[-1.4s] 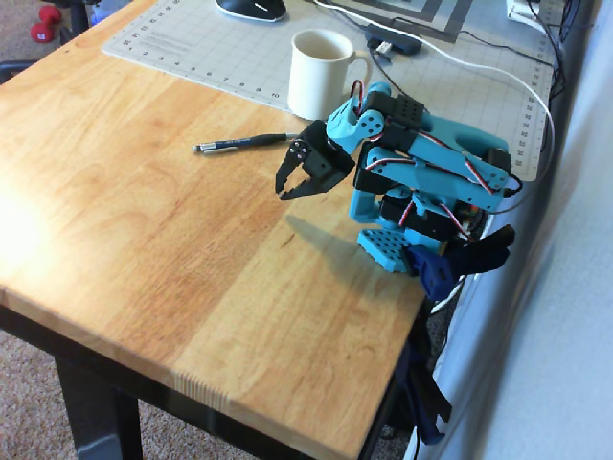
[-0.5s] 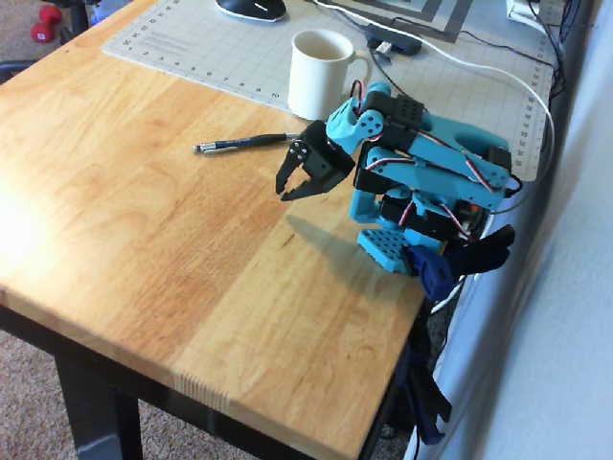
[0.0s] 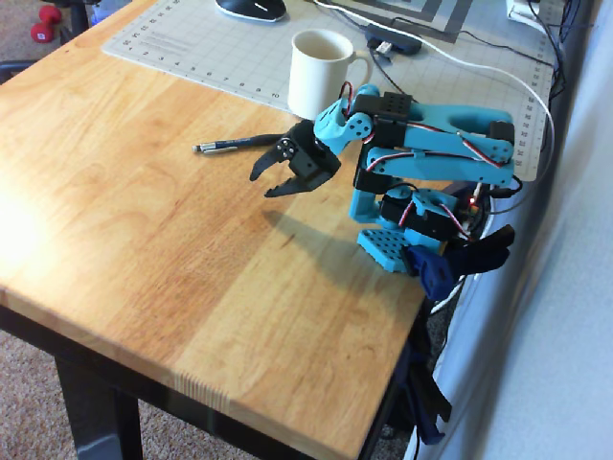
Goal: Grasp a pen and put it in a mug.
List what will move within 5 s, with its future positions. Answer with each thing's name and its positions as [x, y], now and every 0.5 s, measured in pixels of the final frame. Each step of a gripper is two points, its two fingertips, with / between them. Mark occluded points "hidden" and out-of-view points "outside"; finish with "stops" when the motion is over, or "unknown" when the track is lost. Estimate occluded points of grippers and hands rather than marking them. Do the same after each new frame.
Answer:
black and silver pen: [245, 143] [245, 143] [245, 143] [245, 143] [245, 143] [244, 139] [241, 134] [241, 133] [242, 134] [235, 134] [227, 134]
gripper: [260, 196]/[250, 184] [254, 192]/[242, 181] [247, 163]/[234, 155] [262, 145]/[249, 139] [261, 140]/[253, 128] [246, 140]/[242, 127] [245, 144]/[241, 131] [249, 147]/[246, 135] [249, 146]/[248, 141] [246, 145]/[245, 139] [225, 137]/[223, 131]

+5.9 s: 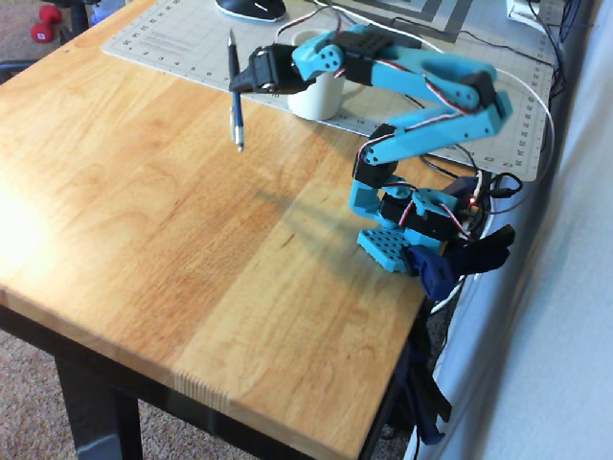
black and silver pen: [236, 91] [275, 35] [306, 6] [334, 2] [339, 16] [337, 40] [325, 54] [314, 58] stops
gripper: [238, 84]/[232, 84] [278, 32]/[272, 33] outside outside [346, 13]/[339, 13] [337, 39]/[331, 39] [336, 47]/[329, 47] [335, 23]/[299, 24] [285, 42]/[272, 30] [244, 130]/[238, 119] [268, 177]/[259, 168]

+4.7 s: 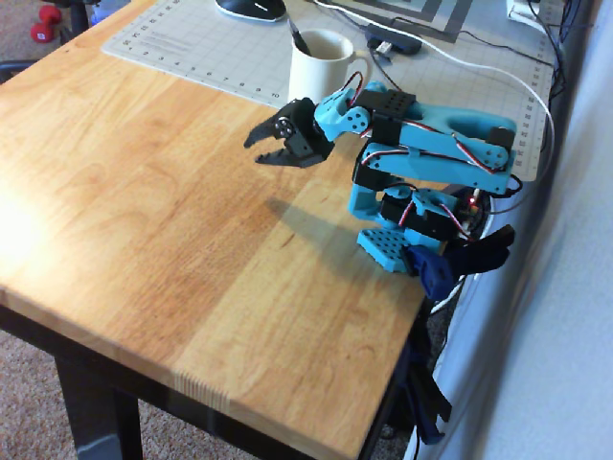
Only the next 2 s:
gripper: [253, 163]/[245, 153] [284, 188]/[274, 179] [286, 190]/[280, 184] stops

